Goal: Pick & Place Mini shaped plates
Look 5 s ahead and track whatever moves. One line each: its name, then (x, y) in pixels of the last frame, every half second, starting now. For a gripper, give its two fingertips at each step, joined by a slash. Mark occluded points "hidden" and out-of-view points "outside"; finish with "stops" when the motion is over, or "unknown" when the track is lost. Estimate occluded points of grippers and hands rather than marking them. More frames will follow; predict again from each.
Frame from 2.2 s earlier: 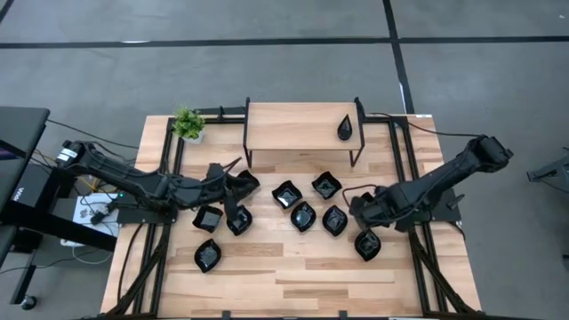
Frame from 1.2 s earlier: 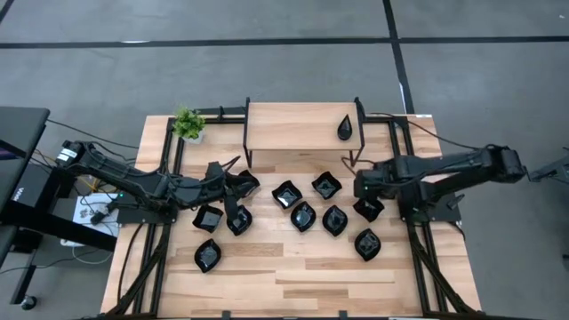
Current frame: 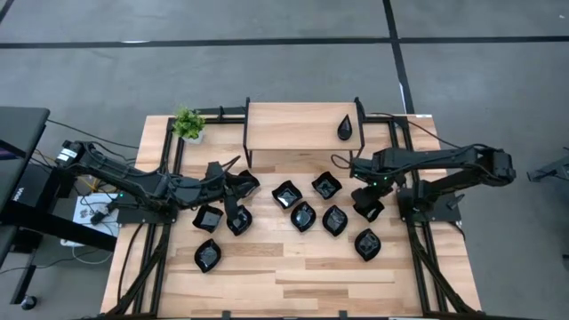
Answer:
black square dish: (368, 207) (368, 207) (371, 204) (371, 204) (371, 204) (371, 204) (367, 204) (367, 203) (364, 201) (352, 193) (322, 168)
robot's right gripper: (370, 199)/(374, 197) (368, 202)/(372, 200) (368, 196)/(372, 194) (371, 195)/(375, 193) (370, 193)/(374, 190) (371, 197)/(374, 194) (371, 195)/(371, 195) (371, 195)/(372, 195) (369, 191)/(369, 191) (366, 187)/(366, 187) (329, 162)/(329, 162)

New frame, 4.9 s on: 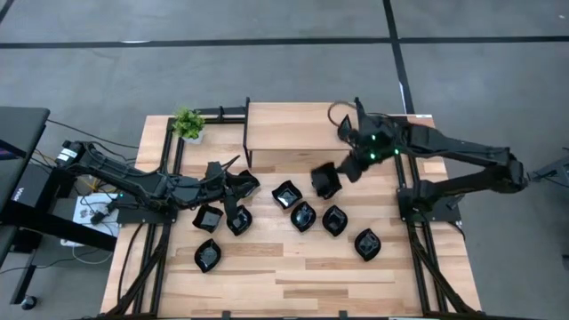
black square dish: (325, 177) (311, 134) (309, 126) stops
robot's right gripper: (334, 170)/(334, 170) (321, 124)/(321, 124) (316, 117)/(316, 117) (317, 117)/(317, 117) (316, 118)/(316, 118) (314, 116)/(315, 116) (318, 113)/(319, 111) (329, 153)/(330, 151) (354, 194)/(356, 193) (343, 192)/(346, 191) (334, 194)/(338, 194)

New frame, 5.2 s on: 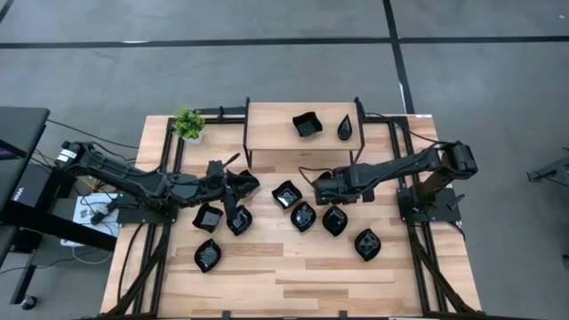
robot's left gripper: (255, 178)/(257, 184) (254, 184)/(256, 191) (231, 194)/(230, 201) (229, 195)/(228, 203) stops
robot's right gripper: (336, 198)/(339, 198) (326, 198)/(329, 198) (325, 195)/(328, 196) (336, 196)/(338, 198) (334, 194)/(336, 196) (332, 194)/(337, 197) (330, 191)/(335, 194) (331, 194)/(335, 196) (335, 194)/(335, 194) stops

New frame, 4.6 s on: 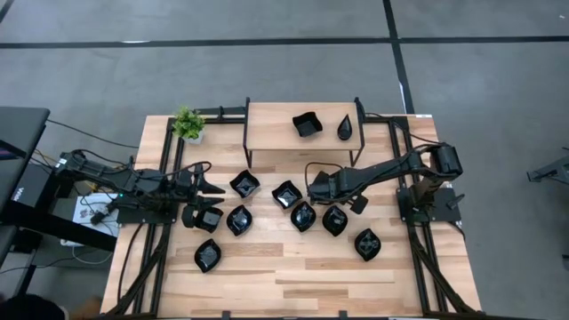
black square dish: (323, 185) (325, 187) (323, 186) (305, 161) (297, 117) (301, 113) (305, 110) (308, 107) (308, 112) (309, 116) (309, 119)
robot's right gripper: (335, 194)/(335, 194) (337, 191)/(338, 191) (337, 200)/(337, 200) (311, 170)/(311, 170) (307, 120)/(307, 120) (322, 105)/(322, 105) (319, 106)/(319, 106) (317, 117)/(317, 117) (318, 124)/(318, 124) (316, 124)/(316, 124) (314, 126)/(314, 126)

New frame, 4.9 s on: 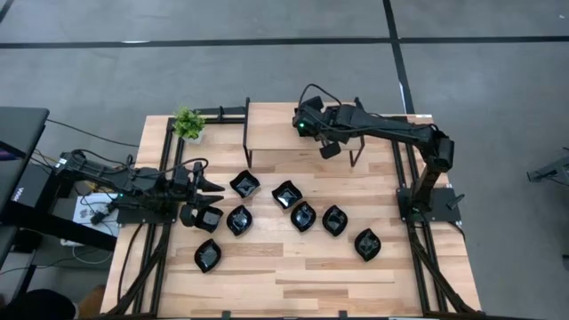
robot's left gripper: (225, 190)/(224, 198) (225, 190)/(224, 197) (225, 190)/(223, 197) (225, 189)/(223, 197) (224, 191)/(223, 199) (225, 191)/(223, 199) (226, 187)/(225, 194) (228, 177)/(228, 184) (228, 174)/(228, 181) (228, 174)/(228, 180) (230, 187)/(228, 193)
robot's right gripper: (314, 126)/(314, 126) (315, 128)/(315, 128) (315, 129)/(315, 129) (315, 128)/(315, 128) (309, 126)/(310, 128) (310, 110)/(311, 112) (336, 115)/(337, 115) (358, 140)/(358, 140) (368, 165)/(368, 165) (383, 142)/(383, 142) (368, 155)/(368, 155)

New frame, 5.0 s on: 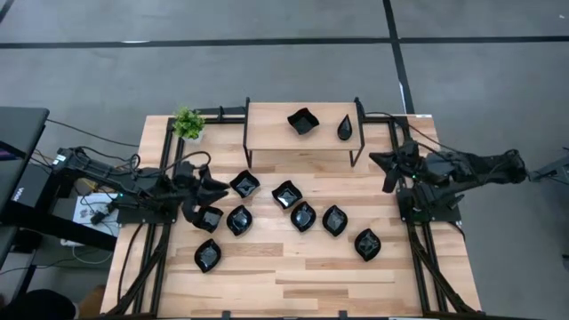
robot's left gripper: (230, 187)/(228, 193) (238, 201)/(236, 207) (226, 202)/(229, 206) (234, 180)/(237, 183) (237, 177)/(241, 180) (234, 167)/(239, 170) (235, 172)/(242, 178) (233, 176)/(241, 183) (234, 179)/(241, 185) (236, 179)/(241, 184) (239, 181)/(240, 181)

